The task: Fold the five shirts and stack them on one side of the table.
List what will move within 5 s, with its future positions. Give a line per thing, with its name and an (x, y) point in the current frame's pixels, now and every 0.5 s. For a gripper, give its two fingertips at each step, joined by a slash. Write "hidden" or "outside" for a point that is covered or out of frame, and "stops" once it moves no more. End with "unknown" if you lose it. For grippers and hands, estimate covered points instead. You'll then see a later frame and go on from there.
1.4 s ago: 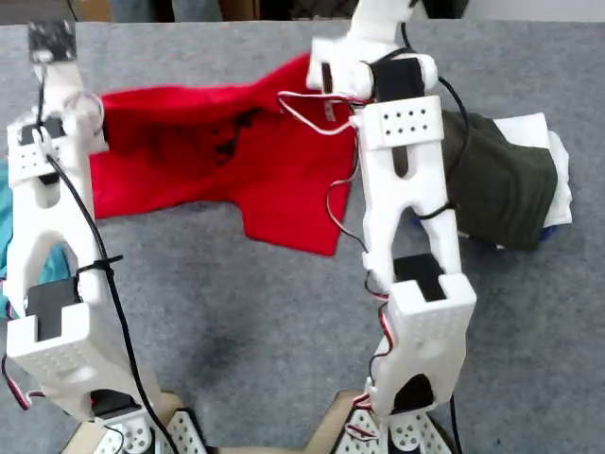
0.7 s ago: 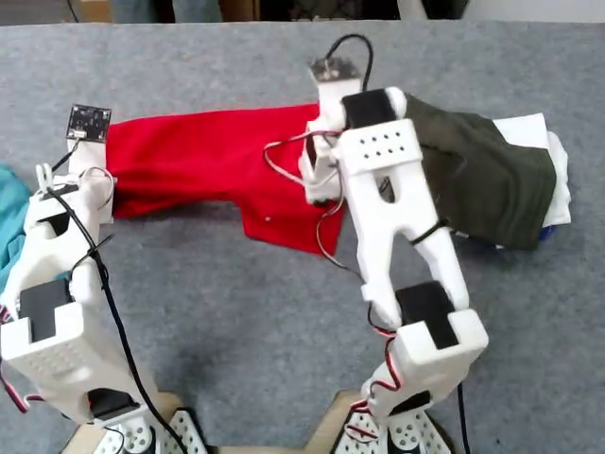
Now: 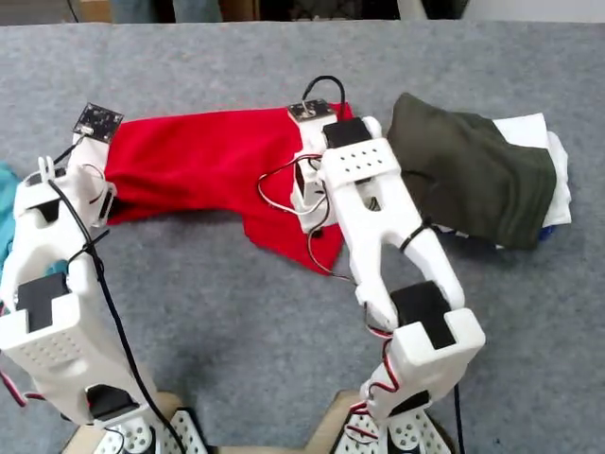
left gripper: (98, 201)/(105, 203) (98, 179)/(105, 180) (98, 157)/(104, 157) (97, 135)/(104, 133) (100, 144)/(106, 142) (103, 163)/(110, 162) (99, 181)/(106, 180) (80, 174)/(86, 172) (103, 145)/(109, 142) (101, 135)/(108, 132) (92, 138)/(99, 135)
right gripper: (317, 219)/(323, 218) (322, 194)/(329, 193) (327, 168)/(334, 168) (333, 143)/(339, 143) (333, 143)/(340, 143) (334, 143)/(340, 143) (334, 143)/(340, 143) (334, 143)/(340, 143) (334, 143)/(340, 143) (335, 144)/(343, 144) (315, 138)/(332, 130)

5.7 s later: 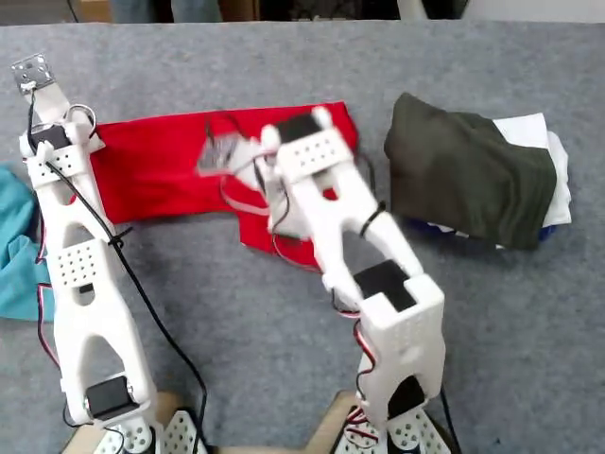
red shirt: (227, 171) (222, 168) (217, 165) (212, 161) (207, 157) (206, 156) (206, 156) (206, 156) (206, 156) (189, 158) (167, 161)
left gripper: (89, 140)/(95, 137) (89, 140)/(95, 137) (89, 140)/(95, 137) (89, 140)/(95, 137) (89, 140)/(95, 137) (89, 140)/(95, 137) (86, 139)/(96, 134) (44, 117)/(68, 109) (71, 174)/(101, 166) (71, 174)/(91, 169) (58, 155)/(67, 153)
right gripper: (287, 241)/(304, 222) (287, 216)/(299, 203) (286, 192)/(293, 184) (279, 157)/(284, 152) (267, 117)/(271, 111) (252, 124)/(265, 110) (248, 135)/(266, 120) (323, 88)/(347, 82) (453, 64)/(477, 66) (480, 61)/(505, 64) (480, 61)/(505, 64)

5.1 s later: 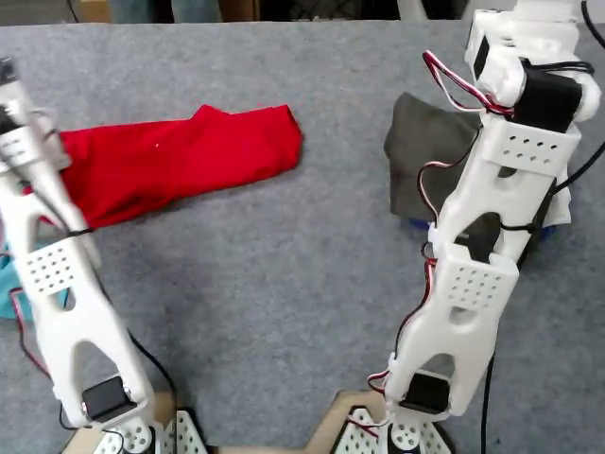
red shirt: (163, 162) (184, 154) (205, 145) (227, 137) (224, 135) (222, 134) (222, 134) (223, 134) (224, 134) (230, 136) (251, 143)
left gripper: (56, 151)/(62, 149) (118, 127)/(125, 125) (181, 102)/(187, 102) (243, 78)/(250, 78) (189, 126)/(202, 122) (110, 129)/(134, 116) (0, 137)/(21, 126) (0, 137)/(21, 126) (0, 136)/(21, 125) (2, 133)/(24, 123) (5, 132)/(26, 121)
right gripper: (480, 61)/(505, 64) (473, 61)/(498, 63) (466, 60)/(490, 61) (459, 59)/(483, 60) (288, 99)/(311, 92) (242, 118)/(263, 109) (205, 156)/(225, 145) (251, 156)/(271, 147) (284, 150)/(301, 144) (273, 132)/(280, 130) (301, 162)/(309, 159)

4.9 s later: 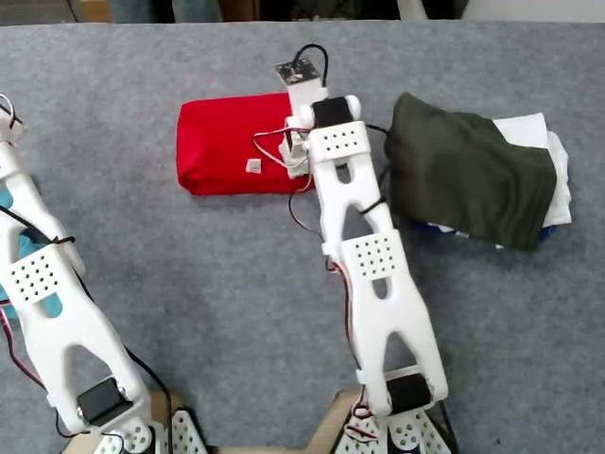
red shirt: (251, 143) (251, 141) (251, 141) (253, 140) (262, 131) (342, 108) (449, 102) (483, 131) (496, 154) (503, 166) (501, 168)
folded olive green shirt: (467, 174) (467, 174) (467, 174) (467, 174) (467, 174) (467, 174) (468, 174) (470, 179) (469, 183) (468, 186) (467, 189)
left gripper: (2, 133)/(24, 123) (24, 129)/(45, 119) stops
right gripper: (301, 163)/(308, 160) (293, 132)/(311, 129) (270, 148)/(292, 151) (271, 158)/(284, 162) (286, 140)/(292, 141) (356, 106)/(363, 107) (476, 105)/(483, 107) (520, 135)/(527, 138) (534, 152)/(544, 156) (506, 144)/(521, 151) (448, 130)/(468, 139)

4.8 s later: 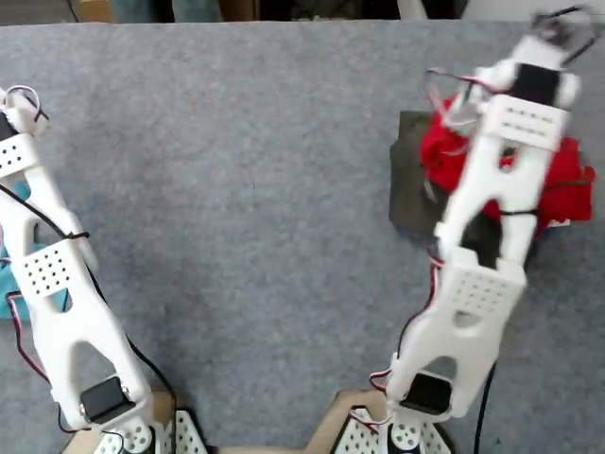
teal printed shirt: (14, 252) (14, 252) (14, 252) (14, 252) (18, 252) (72, 249) (137, 245) (203, 241) (203, 241) (201, 242) (191, 244)
left gripper: (26, 128)/(48, 118) outside outside outside outside outside outside (59, 250)/(87, 229) (154, 239)/(185, 226) (210, 233)/(240, 226) (111, 244)/(128, 239)
right gripper: (452, 121)/(472, 130) (442, 144)/(461, 153) (530, 162)/(548, 172) (561, 126)/(580, 137) (562, 101)/(582, 113) (480, 110)/(501, 116) (379, 125)/(401, 124) (278, 140)/(302, 132) (338, 124)/(362, 121) (375, 118)/(400, 119) (319, 153)/(344, 148)

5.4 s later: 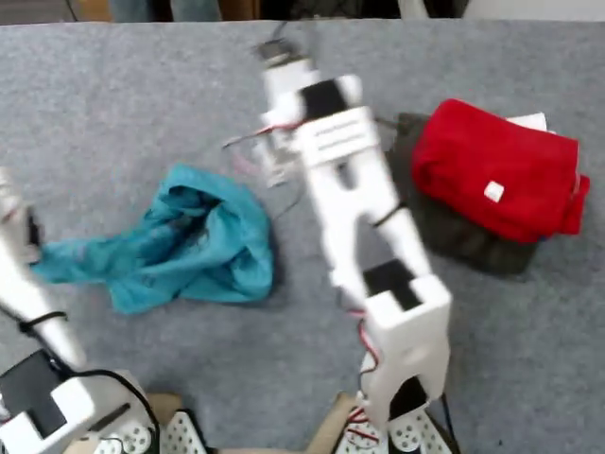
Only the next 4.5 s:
teal printed shirt: (183, 246) (147, 263) (232, 240) (230, 245) (228, 246) (224, 242) (219, 238) (224, 233) (241, 221) (241, 221)
left gripper: (31, 253)/(38, 250) outside (2, 299)/(27, 288) (21, 301)/(45, 289) (33, 303)/(55, 290) outside outside outside (53, 232)/(72, 211) (81, 191)/(100, 168)
right gripper: (274, 181)/(299, 172) (214, 235)/(221, 230) (315, 191)/(322, 189) (271, 206)/(282, 199) (242, 205)/(254, 196) (234, 179)/(245, 173) (227, 154)/(235, 149) (297, 153)/(304, 151) (331, 149)/(338, 148) (331, 150)/(338, 149)

